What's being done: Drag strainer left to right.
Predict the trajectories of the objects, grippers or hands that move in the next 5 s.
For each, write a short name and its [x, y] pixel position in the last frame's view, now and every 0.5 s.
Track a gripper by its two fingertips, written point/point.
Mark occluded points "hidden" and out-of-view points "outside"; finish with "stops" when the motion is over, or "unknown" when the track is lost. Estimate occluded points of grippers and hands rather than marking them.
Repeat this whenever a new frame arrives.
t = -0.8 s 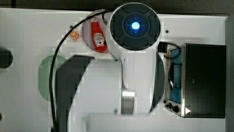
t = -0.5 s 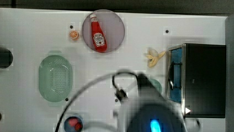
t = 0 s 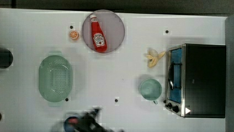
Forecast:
green oval strainer: [56, 78] [56, 78] [56, 78] [56, 78] [58, 79] [60, 79] [62, 79] [75, 78] [88, 77] [99, 77] [114, 78]
robot gripper: outside [49, 97]/[65, 90] [42, 89]/[57, 84] [45, 81]/[60, 79] [53, 80]/[65, 79] [61, 79]/[70, 78] [70, 76]/[75, 76] [84, 74]/[88, 74] [97, 72]/[101, 72] [108, 73]/[112, 73] [123, 73]/[127, 73]

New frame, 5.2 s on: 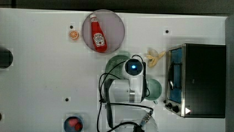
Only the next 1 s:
green oval strainer: [120, 78] [124, 79] [127, 79]

